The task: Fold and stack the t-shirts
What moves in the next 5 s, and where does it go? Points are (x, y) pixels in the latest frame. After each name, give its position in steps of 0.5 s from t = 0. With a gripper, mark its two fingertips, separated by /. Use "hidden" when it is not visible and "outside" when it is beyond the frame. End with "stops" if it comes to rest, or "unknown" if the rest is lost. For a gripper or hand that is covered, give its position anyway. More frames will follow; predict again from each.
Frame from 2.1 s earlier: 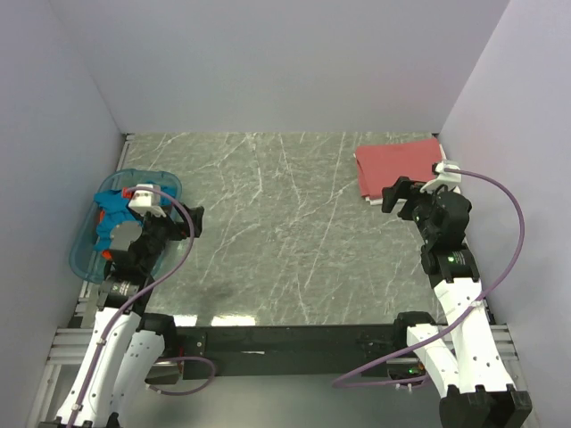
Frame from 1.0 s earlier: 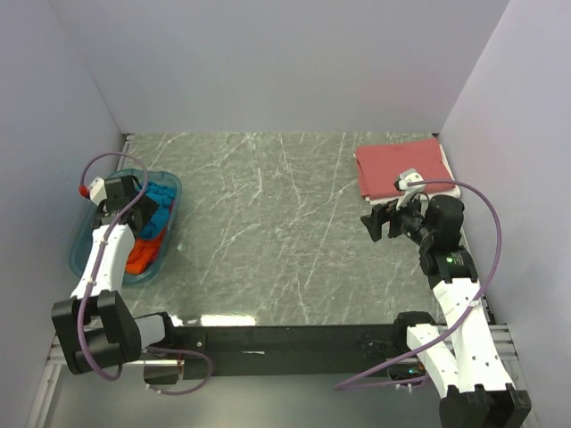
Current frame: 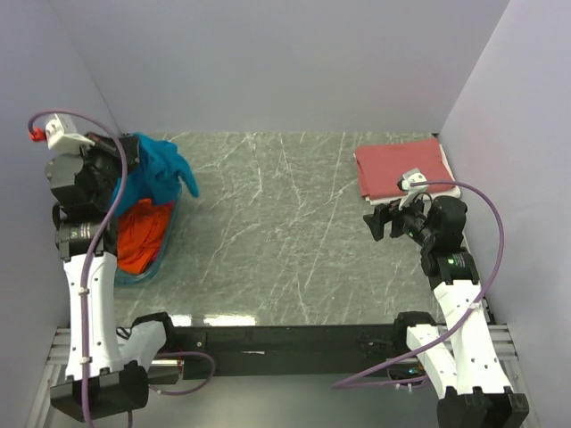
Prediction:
teal t-shirt: (152, 172) (232, 177) (276, 216) (277, 244) (277, 244) (277, 244) (277, 243) (277, 241) (272, 226) (274, 203) (290, 179)
robot's left gripper: (137, 136)/(137, 136) (220, 108)/(220, 108) (268, 189)/(277, 192) (208, 192)/(238, 201) (226, 232)/(250, 236) (235, 271)/(251, 263) (243, 269)/(252, 265) (248, 256)/(250, 254) (233, 213)/(233, 213) (216, 174)/(216, 174) (214, 135)/(214, 135)
robot's right gripper: (365, 215)/(389, 203) (365, 215)/(390, 203) (366, 214)/(391, 203) (352, 229)/(370, 213) (313, 269)/(318, 251) (315, 296)/(311, 275) (311, 297)/(307, 281) (309, 284)/(309, 284) (324, 204)/(324, 204) (355, 138)/(355, 138) (372, 105)/(372, 105)

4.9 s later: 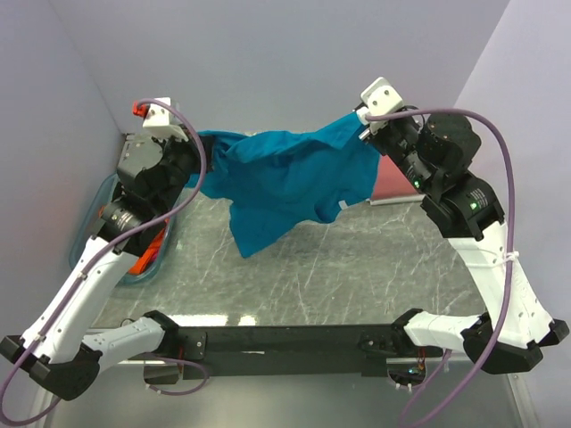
teal t-shirt: (287, 180) (303, 177) (302, 211) (300, 244) (299, 250) (299, 250) (298, 249) (296, 247) stops
robot's left gripper: (213, 136)/(213, 136) (218, 148)/(218, 148) (239, 200)/(239, 200) (239, 230)/(239, 230) (214, 187)/(228, 176) (217, 211)/(236, 207) (231, 246)/(244, 244) (216, 205)/(216, 205) (192, 190)/(210, 188) (215, 233)/(236, 230) (241, 274)/(261, 272)
robot's right gripper: (370, 107)/(370, 107) (409, 103)/(409, 103) (440, 106)/(440, 106) (327, 151)/(327, 151) (306, 148)/(320, 135) (315, 210)/(324, 193) (323, 220)/(332, 207) (322, 221)/(331, 208) (322, 234)/(327, 219) (321, 314)/(312, 296) (321, 317)/(312, 302)

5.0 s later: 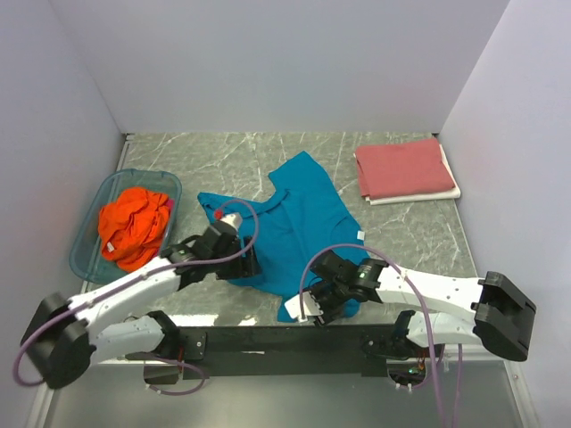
teal t-shirt: (294, 247) (294, 247) (294, 247) (291, 242) (289, 237) (289, 229) (290, 241) (292, 259) (288, 263) stops
robot's left gripper: (241, 273)/(261, 271) (256, 270)/(272, 271) (253, 276)/(259, 276) (244, 269)/(244, 269) (205, 248)/(205, 248) (183, 244)/(183, 244) (193, 261)/(193, 261) (183, 281)/(205, 272) (223, 241)/(243, 245) (225, 243)/(231, 250) (230, 240)/(234, 248)
robot's right gripper: (320, 318)/(312, 302) (320, 314)/(313, 300) (320, 313)/(314, 301) (320, 306)/(320, 306) (340, 272)/(340, 272) (360, 252)/(360, 252) (355, 275)/(355, 275) (359, 291)/(355, 273) (327, 240)/(329, 226) (341, 229)/(345, 217) (341, 229)/(345, 218)

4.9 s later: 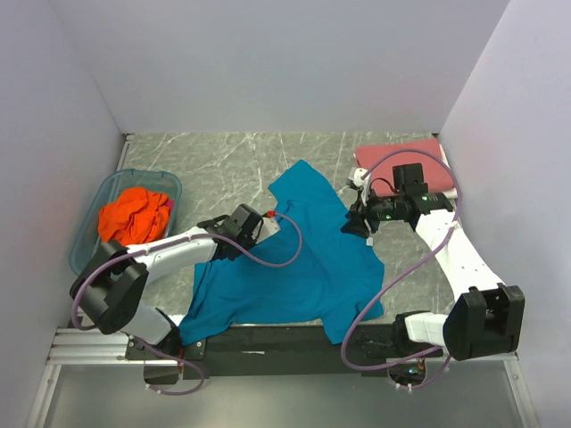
robot's left gripper: (230, 240)/(234, 248) (230, 241)/(234, 249) (228, 244)/(231, 250) (223, 231)/(223, 231) (217, 217)/(217, 217) (172, 169)/(190, 168) (209, 208)/(222, 209) (210, 227)/(217, 229) (197, 220)/(197, 220) (184, 225)/(198, 224) (191, 203)/(202, 202)

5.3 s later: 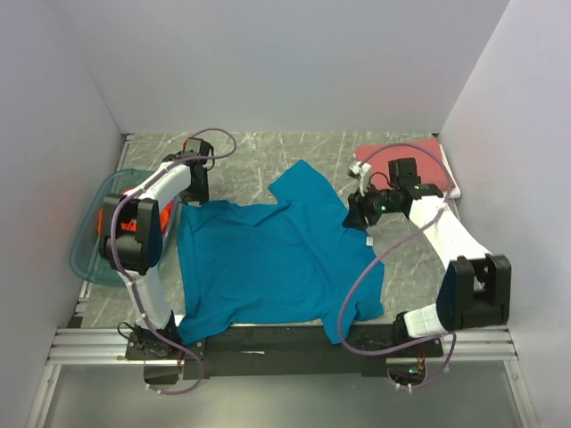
robot's left gripper: (188, 203)/(199, 203) (175, 198)/(199, 196) (168, 211)/(194, 208) (169, 210)/(194, 207) (184, 214)/(206, 212) (196, 204)/(211, 202) (194, 198)/(200, 197) (206, 199)/(207, 199) (200, 208)/(200, 208) (191, 213)/(196, 212) (187, 195)/(195, 193)
robot's right gripper: (342, 224)/(349, 216) (332, 184)/(341, 181) (330, 193)/(339, 190) (335, 201)/(335, 201) (354, 215)/(354, 215) (366, 219)/(366, 219) (368, 221)/(368, 221) stops

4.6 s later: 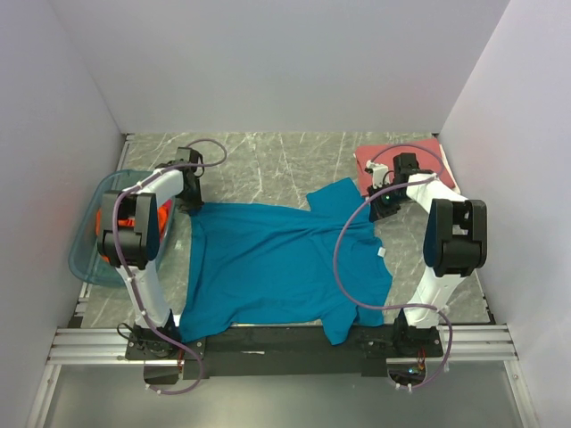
robot's left gripper: (189, 213)/(195, 212) (192, 189)/(200, 187) (213, 243)/(213, 243) (207, 249)/(209, 248) (189, 250)/(197, 249) (194, 205)/(207, 203) (192, 208)/(202, 207) (191, 203)/(200, 203) (193, 202)/(201, 202) (198, 201)/(198, 201) (192, 213)/(192, 213)
robot's right gripper: (371, 220)/(371, 220) (371, 220)/(371, 220) (370, 220)/(370, 220) (369, 220)/(369, 220) (369, 220)/(369, 220) (368, 220)/(368, 220) (367, 220)/(367, 220) (367, 220)/(367, 220) (367, 221)/(367, 221) (366, 221)/(366, 221) (365, 231)/(365, 231)

